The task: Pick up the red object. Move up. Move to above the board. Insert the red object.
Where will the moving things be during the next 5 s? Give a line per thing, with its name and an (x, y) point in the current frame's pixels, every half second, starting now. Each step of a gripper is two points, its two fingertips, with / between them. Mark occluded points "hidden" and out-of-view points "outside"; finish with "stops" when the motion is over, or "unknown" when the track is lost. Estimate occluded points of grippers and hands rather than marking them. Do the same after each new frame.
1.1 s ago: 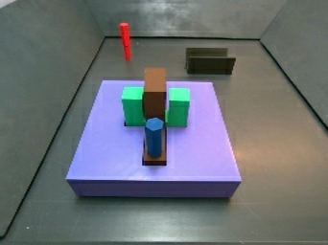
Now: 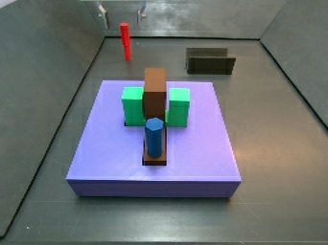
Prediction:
red peg: (126, 41) (126, 41) (124, 40) (124, 40) (123, 41) (122, 34) hidden hidden hidden hidden hidden
gripper: (138, 27)/(108, 27) (139, 35)/(110, 34) (130, 37)/(117, 37) (130, 37)/(117, 37) (128, 36)/(115, 36) (129, 37)/(116, 37) (128, 10)/(114, 10) outside outside outside outside

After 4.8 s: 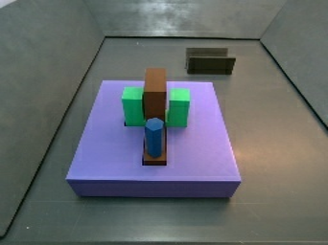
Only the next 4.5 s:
red peg: hidden hidden hidden (151, 35) (153, 54) (158, 59) (156, 63) (157, 70) (159, 80) (157, 83)
gripper: outside outside outside (163, 29)/(140, 29) (163, 49)/(141, 48) (170, 52)/(148, 51) (166, 57)/(145, 56) (166, 63)/(145, 62) (169, 74)/(149, 73) (166, 75)/(147, 74)

